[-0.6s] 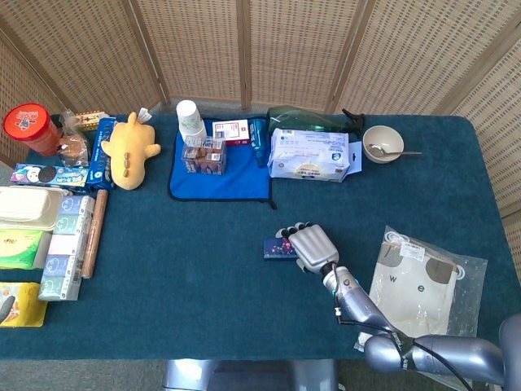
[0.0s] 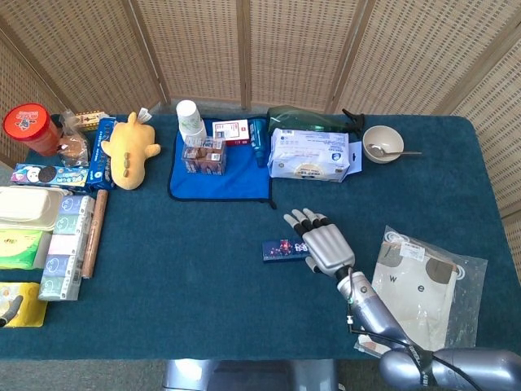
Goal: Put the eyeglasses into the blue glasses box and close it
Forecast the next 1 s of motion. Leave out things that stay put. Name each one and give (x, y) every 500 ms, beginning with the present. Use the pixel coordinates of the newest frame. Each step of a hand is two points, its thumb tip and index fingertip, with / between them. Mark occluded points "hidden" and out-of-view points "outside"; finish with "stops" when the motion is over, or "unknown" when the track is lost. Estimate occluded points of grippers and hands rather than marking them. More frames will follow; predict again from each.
left robot hand: (20, 296)/(0, 265) (20, 308)/(0, 273) (20, 319)/(0, 281)
right robot hand: (307, 258)/(286, 216) (370, 272)/(358, 233) (415, 298)/(413, 257)

